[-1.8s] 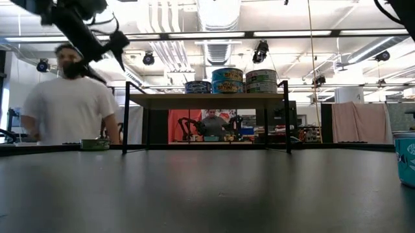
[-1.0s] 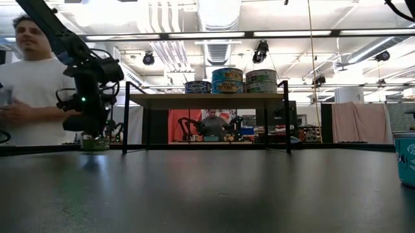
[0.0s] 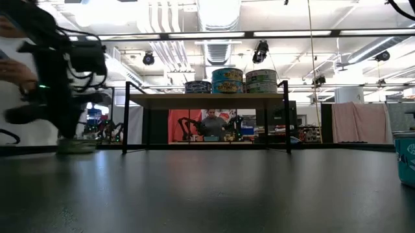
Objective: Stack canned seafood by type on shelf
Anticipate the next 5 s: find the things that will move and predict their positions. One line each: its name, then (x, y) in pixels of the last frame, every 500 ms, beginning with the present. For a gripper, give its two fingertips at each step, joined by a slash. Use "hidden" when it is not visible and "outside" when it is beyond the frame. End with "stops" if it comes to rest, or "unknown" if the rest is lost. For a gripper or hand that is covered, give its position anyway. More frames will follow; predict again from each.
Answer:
green albacore tuna can: (77, 146) (83, 148) (88, 148) (88, 148) (88, 148) (88, 148) (88, 148) (89, 148) (95, 149) (109, 150) (122, 151)
left gripper: (67, 140)/(73, 138) (77, 135)/(84, 133) (117, 104)/(123, 95) (65, 119)/(87, 111) (82, 138)/(97, 135) (112, 112)/(120, 108) (111, 104)/(115, 101) (92, 127)/(97, 125) (110, 141)/(116, 139) (120, 141)/(126, 139) (130, 140)/(136, 138)

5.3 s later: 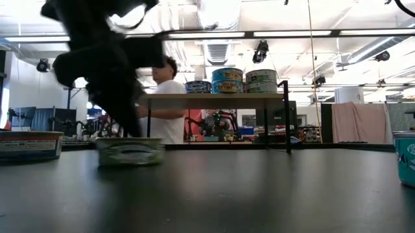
green albacore tuna can: (130, 151) (140, 152) (150, 152) (156, 153) (156, 153) (161, 153) (179, 149) (175, 122) (169, 92) (156, 50) (163, 58)
left gripper: (136, 139)/(141, 137) (126, 113)/(131, 110) (116, 86)/(120, 83) (106, 76)/(111, 72) (88, 125)/(96, 121) (107, 165)/(123, 157) (169, 168)/(170, 153) (173, 136)/(170, 125) (174, 101)/(166, 94) (158, 53)/(143, 56) (160, 61)/(148, 63)
right gripper: outside outside outside outside (260, 68)/(255, 66) (252, 148)/(247, 144) (225, 162)/(221, 158) (217, 132)/(213, 129) (208, 97)/(205, 93) (200, 39)/(196, 34) (185, 34)/(182, 31)

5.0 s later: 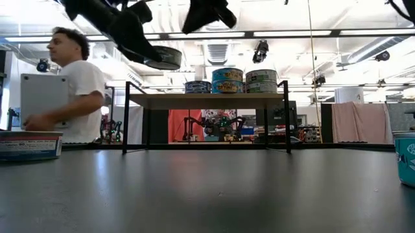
green albacore tuna can: (163, 58) (175, 80) (188, 82) (192, 84) (194, 87) (195, 87) (195, 87) (197, 87) (198, 88) (195, 88) (193, 88)
left gripper: (160, 61)/(148, 63) (175, 84)/(165, 84) (190, 85)/(177, 88) (192, 88)/(179, 90) (187, 91)/(176, 92) (184, 87)/(175, 89) (177, 80)/(167, 84) (177, 92)/(164, 93) (181, 84)/(168, 88) (176, 69)/(163, 75) (176, 63)/(163, 70)
right gripper: (185, 34)/(182, 31) (176, 48)/(173, 45) (178, 71)/(176, 69) (186, 80)/(183, 78) (191, 83)/(188, 81) (193, 85)/(190, 82) (193, 75)/(190, 73) (201, 56)/(198, 53) (219, 53)/(216, 51) (223, 67)/(220, 65) (227, 68)/(224, 66)

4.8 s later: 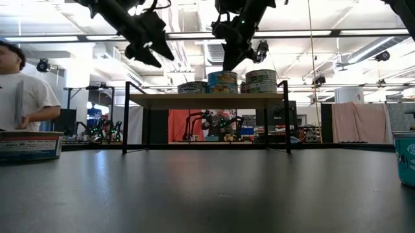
left gripper: (173, 60)/(160, 67) (180, 69)/(166, 76) (187, 78)/(173, 86) (187, 78)/(172, 86) (180, 67)/(163, 74) outside outside outside outside outside outside
right gripper: (226, 75)/(223, 73) (228, 58)/(225, 56) (230, 41)/(227, 38) (232, 30)/(229, 27) (232, 26)/(229, 24) (226, 18)/(223, 16) (220, 9)/(217, 7) (217, 4)/(214, 2) outside outside outside

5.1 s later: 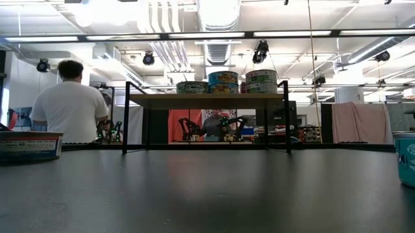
green albacore tuna can: hidden hidden (217, 151) (220, 151) (205, 152) (179, 153) (153, 153) (148, 153) (148, 153) (148, 153) (151, 153)
left gripper: outside outside (161, 76)/(165, 71) (75, 137)/(95, 128) (50, 161)/(73, 151) (67, 160)/(82, 151) (83, 159)/(91, 152) (98, 162)/(109, 153) (107, 171)/(117, 157) (117, 173)/(126, 158) (130, 172)/(138, 157)
right gripper: outside outside (283, 6)/(278, 5) (273, 95)/(264, 91) (255, 136)/(246, 132) (233, 147)/(225, 143) (211, 158)/(204, 153) (202, 157)/(195, 153) (196, 151)/(188, 148) (195, 152)/(188, 149) (193, 158)/(186, 155)

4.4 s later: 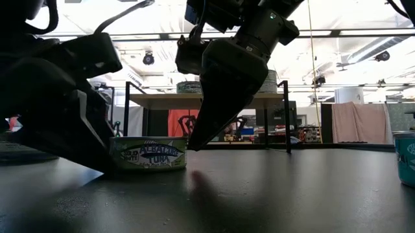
green albacore tuna can: (148, 153) (151, 153) (153, 152) (158, 151) (163, 153) (163, 153) (162, 153) (155, 147) (138, 102) (136, 52) (162, 33)
left gripper: (115, 173)/(123, 158) (127, 172)/(136, 157) (139, 171)/(149, 156) (153, 170)/(161, 155) (169, 172)/(163, 155) (169, 172)/(163, 155) (169, 170)/(163, 155) (159, 162)/(155, 148) (137, 111)/(140, 98) (133, 54)/(131, 52) (160, 32)/(148, 40)
right gripper: (196, 151)/(188, 148) (194, 157)/(187, 154) (192, 163)/(185, 159) (190, 168)/(184, 164) (191, 170)/(185, 165) (191, 170)/(185, 165) (191, 169)/(185, 165) (191, 150)/(183, 145) (205, 113)/(197, 99) (208, 67)/(197, 44) (202, 23)/(195, 5)

